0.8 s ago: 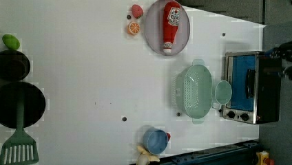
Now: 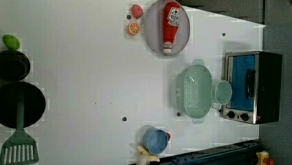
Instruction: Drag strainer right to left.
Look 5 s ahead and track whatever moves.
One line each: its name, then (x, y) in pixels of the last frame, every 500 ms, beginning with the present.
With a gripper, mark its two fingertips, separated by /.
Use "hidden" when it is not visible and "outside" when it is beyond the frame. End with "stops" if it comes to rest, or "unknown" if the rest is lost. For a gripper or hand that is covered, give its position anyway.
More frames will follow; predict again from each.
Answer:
green oval strainer: (195, 92) (195, 92) (195, 92) (195, 93) (193, 94) (184, 90) (174, 93) (162, 92) (150, 91) (139, 89) (126, 89)
black robot gripper: outside (235, 85)/(244, 105) (211, 79)/(217, 99) (194, 81)/(197, 100) (182, 86)/(183, 105) (172, 84)/(175, 104) (159, 85)/(161, 105) (147, 84)/(148, 105) (135, 82)/(137, 105) (123, 80)/(125, 105) (108, 80)/(110, 104)

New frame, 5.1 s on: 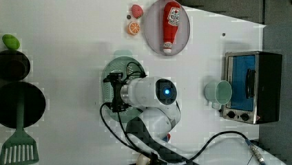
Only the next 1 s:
green oval strainer: (123, 89) (120, 90) (117, 92)
black robot gripper: (104, 81)/(106, 104) (112, 80)/(116, 104) (120, 80)/(125, 104)

